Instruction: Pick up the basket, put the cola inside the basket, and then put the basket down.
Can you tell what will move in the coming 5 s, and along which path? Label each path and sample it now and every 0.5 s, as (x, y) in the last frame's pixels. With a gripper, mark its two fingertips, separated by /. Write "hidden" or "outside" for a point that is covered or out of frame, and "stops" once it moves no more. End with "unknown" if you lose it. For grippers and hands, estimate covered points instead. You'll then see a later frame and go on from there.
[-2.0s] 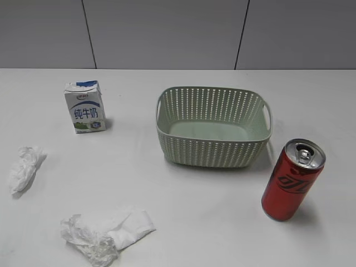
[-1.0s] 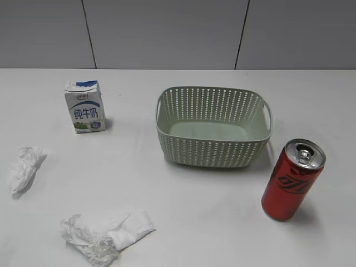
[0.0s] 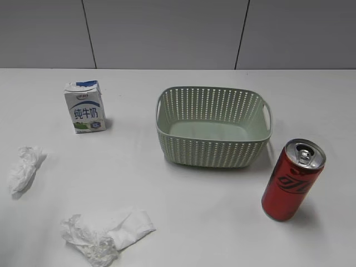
green perforated plastic basket: (214, 127) (214, 127) (214, 127) (214, 127) (213, 127) (207, 124) (204, 109) (172, 125) (157, 148) (157, 156) (158, 163)
robot's left gripper: outside (26, 23)/(56, 18) (124, 61)/(151, 63) (147, 100)/(171, 104) (150, 123)/(168, 125) (162, 121)/(162, 121) (164, 95)/(164, 95) (110, 121)/(110, 121) (89, 155)/(89, 155) (97, 158)/(97, 158) (101, 165)/(101, 165)

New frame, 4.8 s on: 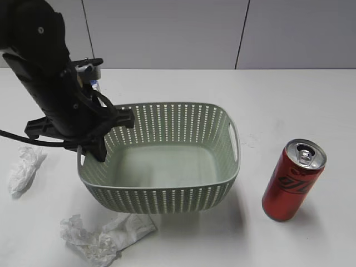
green perforated plastic basket: (159, 158) (157, 169) (158, 169) (160, 170) (159, 173) (159, 175) (158, 175) (157, 175) stops
robot's left gripper: (102, 158)/(102, 158) (101, 167)/(101, 167) (102, 167)/(102, 167) (101, 169)/(101, 169) (101, 173)/(101, 173) (100, 174)/(100, 174) (100, 175)/(100, 175) (99, 174)/(99, 174) stops
robot's right gripper: outside (312, 124)/(343, 118) (294, 150)/(323, 139) (301, 139)/(331, 127) outside outside outside outside outside (301, 166)/(339, 153) (288, 159)/(326, 145)

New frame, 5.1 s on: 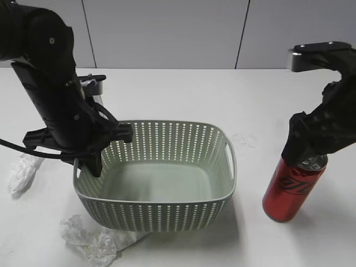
red cola can: (293, 180) (295, 180) (300, 176) (303, 86) (260, 115) (217, 145) (195, 160) stops
robot's right gripper: (286, 163)/(323, 150) (280, 174)/(312, 164) (285, 166)/(314, 158) (288, 60)/(321, 52) (191, 87)/(224, 70) (170, 152)/(197, 134) (159, 150)/(194, 127) (196, 80)/(231, 69) (288, 56)/(324, 52) outside outside

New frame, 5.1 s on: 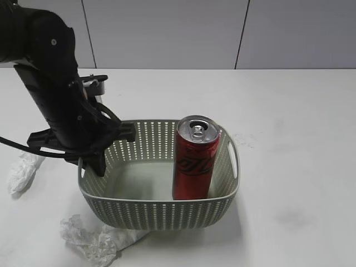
green perforated plastic basket: (159, 175) (159, 175) (161, 168) (188, 142) (203, 131) (203, 139) stops
red cola can: (196, 160) (196, 160) (198, 155) (219, 129) (230, 119) (228, 128) stops
robot's left gripper: (101, 173)/(101, 173) (101, 173)/(101, 173) (105, 166)/(105, 166) (140, 131)/(140, 131) (155, 133)/(156, 133) (142, 127)/(174, 125) (88, 82)/(123, 78) outside/(24, 53) outside outside outside

